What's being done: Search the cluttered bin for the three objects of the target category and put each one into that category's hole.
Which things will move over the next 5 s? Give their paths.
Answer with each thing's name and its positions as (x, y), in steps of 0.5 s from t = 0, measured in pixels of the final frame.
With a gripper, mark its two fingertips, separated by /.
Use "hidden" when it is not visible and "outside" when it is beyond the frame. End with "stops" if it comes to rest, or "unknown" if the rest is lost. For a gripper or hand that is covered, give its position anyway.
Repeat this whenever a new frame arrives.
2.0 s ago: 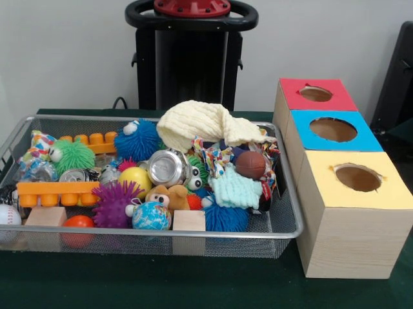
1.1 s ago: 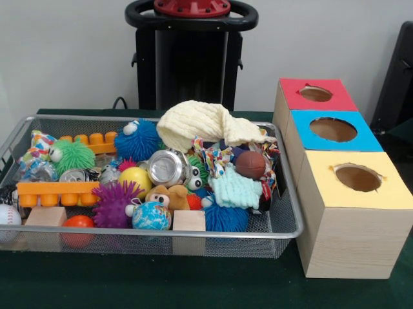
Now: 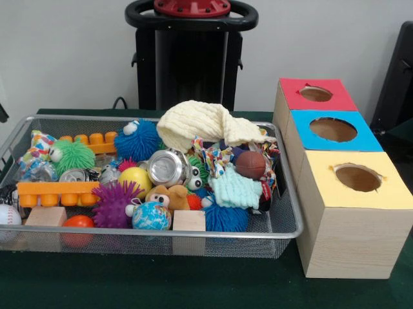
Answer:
gripper: (1, 124)/outside (11, 113)/outside (14, 115)/outside (26, 123)/(4, 135) (34, 132)/(12, 144) (47, 139)/(27, 152) (52, 153)/(31, 166) (59, 160)/(39, 172) (64, 165)/(45, 177) (58, 169)/(39, 181) (41, 173)/(20, 185)

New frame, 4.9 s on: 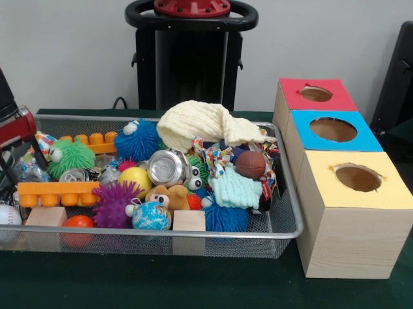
crushed clear plastic bottle: (32, 175) (32, 175) (32, 174) (33, 172) (33, 172) (33, 172) (31, 172) (21, 158) (5, 132) (3, 109) (39, 97)
gripper: (43, 173)/(22, 185) (41, 173)/(19, 185) (43, 174)/(22, 186) (50, 177)/(30, 189) (50, 180)/(29, 191) (48, 183)/(35, 190) (49, 183)/(36, 190) (39, 167)/(28, 172) (21, 136)/(9, 141) (16, 113)/(3, 117) (54, 100)/(42, 105)

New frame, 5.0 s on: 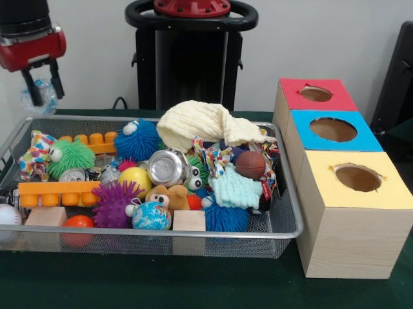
crushed clear plastic bottle: (39, 97) (86, 91) (124, 80) (165, 71) (208, 67) (252, 71) (290, 77) (313, 88) (324, 96) (329, 110) (330, 123)
gripper: (55, 100)/(44, 104) (98, 94)/(87, 98) (140, 84)/(130, 88) (178, 74)/(168, 78) (221, 71)/(210, 74) (264, 78)/(253, 80) (301, 84)/(290, 86) (324, 97)/(313, 98) (333, 105)/(322, 105) (337, 122)/(325, 122) (339, 135)/(327, 135)

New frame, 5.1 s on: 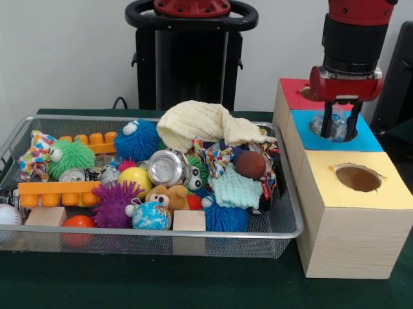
gripper: (338, 137)/(326, 137) (341, 139)/(319, 140) (341, 142)/(319, 142) (340, 129)/(317, 129) (337, 101)/(313, 100) (311, 81)/(283, 80) (205, 62)/(176, 59) (112, 63)/(86, 59) (93, 89)/(69, 84) (137, 114)/(114, 111) (163, 136)/(140, 135)

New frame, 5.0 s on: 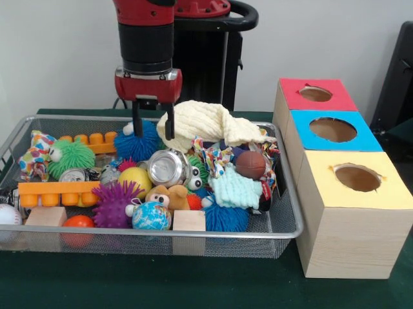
gripper: (163, 136)/(140, 135) (168, 144)/(145, 143) (170, 146)/(148, 145) (159, 146)/(138, 145) (134, 140)/(113, 139) (126, 143)/(105, 143) (140, 149)/(120, 149) (153, 156)/(132, 157) (153, 162)/(132, 163) (146, 166)/(125, 166) (137, 175)/(116, 175)

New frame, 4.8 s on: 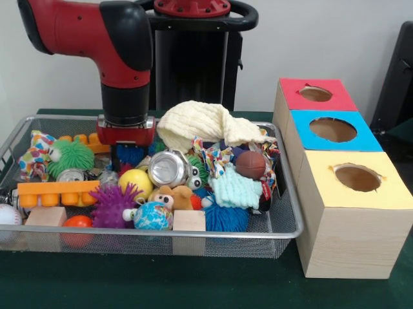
blue puffer ball with eyes: (134, 144) (132, 143) (132, 142) (132, 142) (132, 142) (129, 140) (125, 137) (123, 139) (119, 140) (123, 142) (127, 142)
long orange building brick: (59, 194) (59, 194) (60, 192) (61, 192) (65, 191) (68, 190) (74, 188) stops
small pink spiky ball: (127, 173) (123, 174) (124, 171) (124, 171) (128, 168) (132, 163) (126, 160) hidden hidden hidden hidden
gripper: (140, 172)/(119, 172) (132, 179)/(111, 179) (120, 186)/(99, 187) (118, 191)/(97, 192) (147, 190)/(126, 193) (144, 173)/(123, 173) (133, 155)/(112, 154) (111, 142)/(91, 139) (106, 141)/(86, 137) (100, 148)/(82, 144) (107, 148)/(90, 143)

